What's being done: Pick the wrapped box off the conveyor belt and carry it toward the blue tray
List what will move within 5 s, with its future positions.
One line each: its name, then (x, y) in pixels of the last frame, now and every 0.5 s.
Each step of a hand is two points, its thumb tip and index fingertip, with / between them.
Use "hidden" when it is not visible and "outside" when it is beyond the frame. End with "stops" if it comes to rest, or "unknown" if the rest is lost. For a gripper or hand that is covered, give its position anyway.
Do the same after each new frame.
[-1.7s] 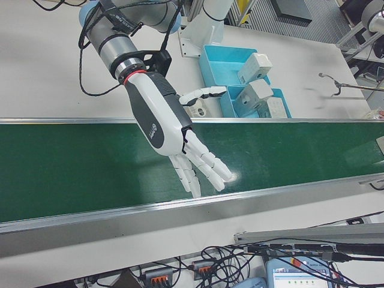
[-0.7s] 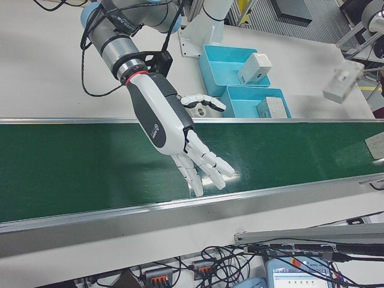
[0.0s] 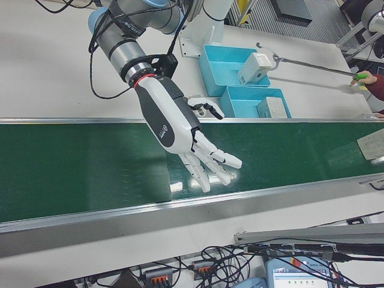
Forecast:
large wrapped white box: (378, 143) (374, 143) (371, 142) (367, 142) (362, 142) (356, 142) (350, 142) (343, 143) (336, 143) (328, 144) (321, 144)
small white printed carton: (254, 68) (290, 83) (325, 98) (356, 111) (364, 111) (370, 110) (373, 107) stops
reacher tool with green handle: (316, 66) (322, 72) (328, 79) (333, 85) stops
white robot hand: (223, 117)/(241, 164) (223, 118)/(242, 164) (223, 119)/(242, 164) (223, 119)/(243, 164) (224, 114)/(242, 165) (227, 110)/(242, 167) (231, 108)/(242, 169) (232, 111)/(244, 170) (234, 115)/(246, 171) (235, 118)/(249, 170) (236, 119)/(251, 168)
human hand: (357, 74)/(350, 85) (362, 76)/(358, 87) (367, 77)/(366, 90) (370, 81)/(371, 93) (367, 98)/(355, 105) (365, 107)/(347, 110) outside outside outside outside outside

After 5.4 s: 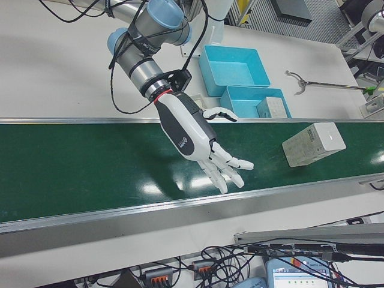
large wrapped white box: (314, 144) (305, 144) (296, 145) (287, 145) (278, 146) (268, 146) (260, 146) (253, 145) (246, 144) (264, 117) (282, 90)
white robot hand: (237, 119)/(253, 166) (239, 116)/(256, 164) (237, 117)/(254, 164) (233, 122)/(249, 168) (228, 127)/(244, 171) (233, 125)/(246, 173) (238, 122)/(250, 172) (240, 118)/(255, 169) (242, 115)/(260, 166) (251, 93)/(278, 132) (259, 72)/(295, 99)

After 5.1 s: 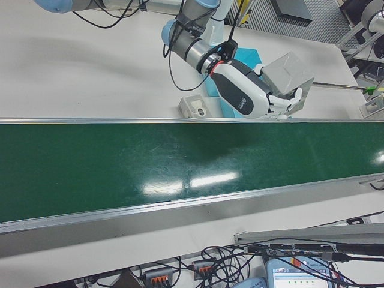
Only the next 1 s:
large wrapped white box: (286, 83) (289, 79) (292, 74)
white robot hand: (262, 67)/(300, 90) (273, 60)/(308, 83) (283, 55)/(315, 76)

